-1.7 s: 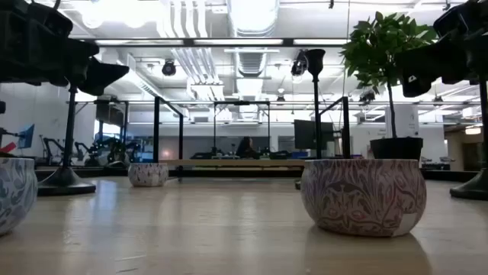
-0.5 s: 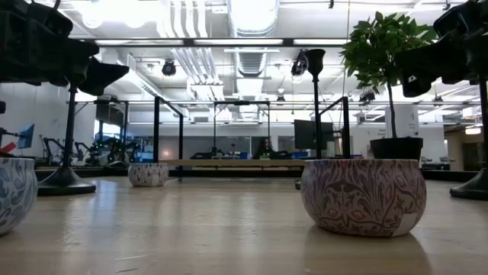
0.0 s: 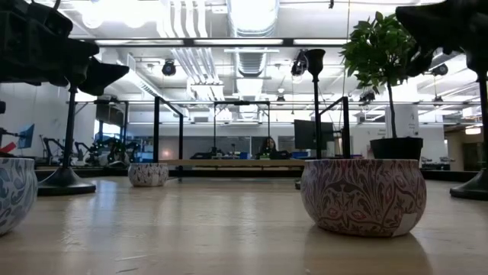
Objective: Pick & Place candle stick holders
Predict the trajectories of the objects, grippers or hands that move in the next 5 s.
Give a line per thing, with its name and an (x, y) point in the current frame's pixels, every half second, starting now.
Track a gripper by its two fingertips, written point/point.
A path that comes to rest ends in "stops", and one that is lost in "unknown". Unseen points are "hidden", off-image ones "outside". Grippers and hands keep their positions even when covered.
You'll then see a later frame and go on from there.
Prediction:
black candlestick holder: (316, 121) (316, 121) (316, 121) (316, 121) (316, 121) (316, 121) (316, 121) (316, 121) (316, 121) (310, 112) (296, 63)
robot's right gripper: (393, 13)/(393, 13) (384, 77)/(384, 77) (383, 82)/(383, 82) (350, 66)/(350, 66) (340, 98)/(340, 98) (334, 104)/(335, 108) (327, 109)/(329, 119) (312, 108)/(314, 117) (311, 112)/(311, 114) (305, 101)/(305, 101) (292, 53)/(292, 53)

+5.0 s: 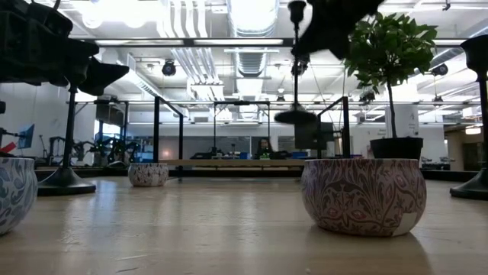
black candlestick holder: (296, 63) (278, 52) (261, 41) (255, 61) (250, 81) (247, 102) (248, 117) (251, 116) (253, 109) (253, 107) (251, 113)
robot's right gripper: (292, 53)/(292, 53) (278, 15)/(278, 15) (259, 34)/(259, 34) (250, 55)/(250, 55) (250, 75)/(250, 75) (246, 97)/(246, 98) (245, 110)/(245, 110) (250, 106)/(250, 106) (251, 101)/(251, 101) (251, 107)/(251, 108) (248, 107)/(248, 107)

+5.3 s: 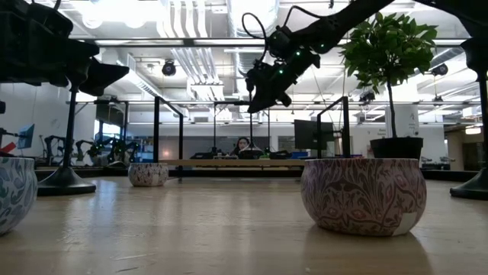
robot's right gripper: (248, 112)/(248, 112) (247, 118)/(247, 118) (247, 118)/(247, 118) (247, 119)/(248, 120) (247, 120)/(249, 122) (248, 123)/(255, 126) (261, 109)/(267, 113) (273, 84)/(279, 88) (285, 75)/(291, 80) (287, 38)/(291, 47) (312, 6)/(316, 19)

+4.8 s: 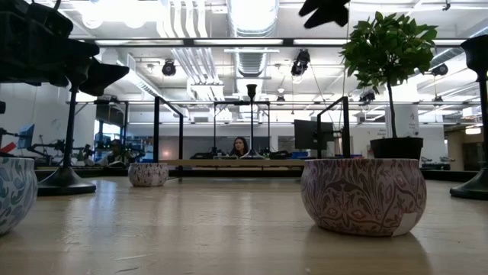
robot's right gripper: (301, 16)/(304, 28) outside/(327, 12) outside/(349, 6) outside outside outside outside outside outside outside outside

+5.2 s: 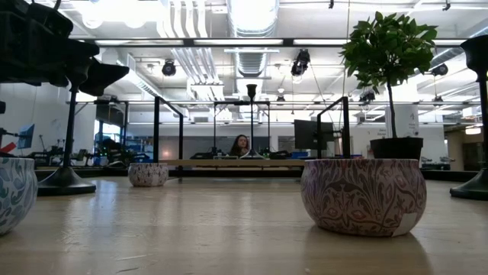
robot's right gripper: outside outside outside outside outside outside outside outside outside outside (476, 113)/(474, 114)

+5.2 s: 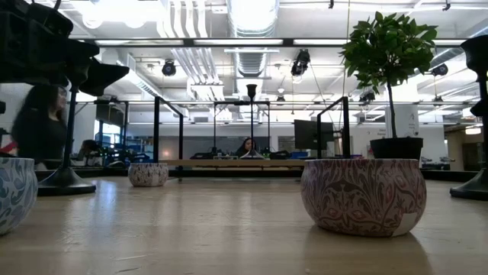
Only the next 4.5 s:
black candlestick holder: (481, 118) (481, 110) (472, 75) (425, 25) (348, 32) (313, 45) (297, 59) (283, 72) (287, 89) (284, 94)
robot's right gripper: (476, 115)/(475, 115) (477, 108)/(477, 108) (467, 54)/(467, 54) outside (342, 8)/(342, 8) (308, 39)/(308, 39) (297, 53)/(297, 53) (281, 72)/(281, 72) (288, 92)/(288, 92) (280, 101)/(280, 101)

